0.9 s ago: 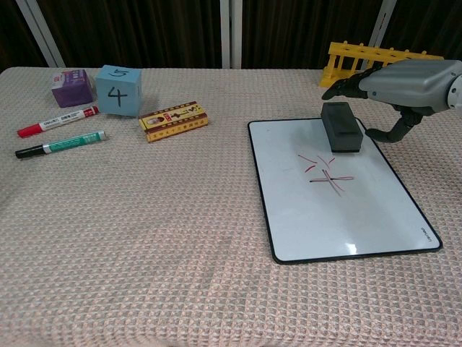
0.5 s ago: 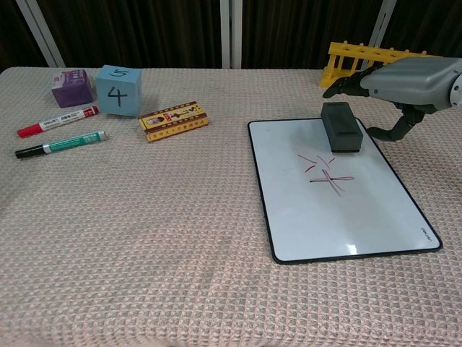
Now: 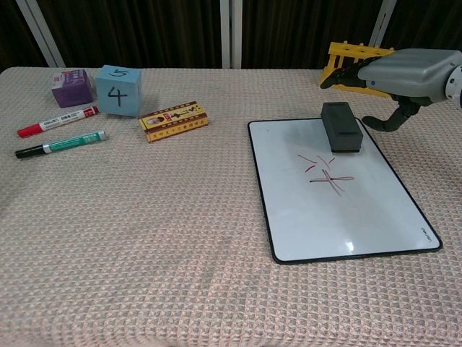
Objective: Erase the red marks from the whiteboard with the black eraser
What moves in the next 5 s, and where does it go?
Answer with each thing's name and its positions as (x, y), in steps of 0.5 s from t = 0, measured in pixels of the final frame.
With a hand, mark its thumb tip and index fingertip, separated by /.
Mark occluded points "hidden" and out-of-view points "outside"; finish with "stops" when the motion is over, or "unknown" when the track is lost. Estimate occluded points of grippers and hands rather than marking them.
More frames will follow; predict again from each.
black eraser: (341, 127) (341, 127) (342, 127) (346, 128) (351, 126) (352, 126) (352, 126) (352, 126) (351, 125) (349, 120) (345, 119)
five-fingered robot hand: (363, 119)/(321, 87) (344, 99)/(307, 88) (342, 99)/(308, 89) (358, 97)/(324, 84) (367, 110)/(337, 81) (381, 129)/(350, 94) (367, 138)/(340, 103) (362, 139)/(336, 102) (361, 136)/(339, 106) (358, 129)/(339, 106) (355, 128)/(335, 104)

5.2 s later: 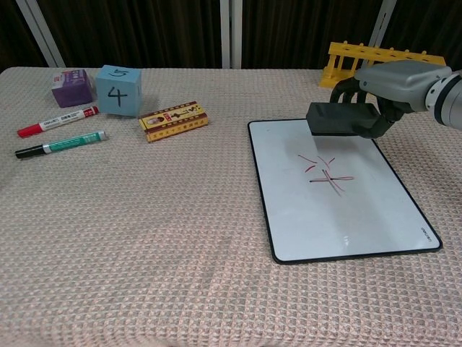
black eraser: (343, 119) (354, 179) (357, 197) (335, 174) (311, 150) (288, 139) (308, 162) (370, 169) (446, 124) (461, 126) (461, 146)
five-fingered robot hand: (354, 129)/(333, 104) (370, 188)/(338, 164) (375, 207)/(339, 182) (350, 185)/(319, 160) (323, 160)/(298, 135) (300, 150)/(277, 124) (322, 172)/(295, 147) (387, 180)/(350, 152) outside outside outside

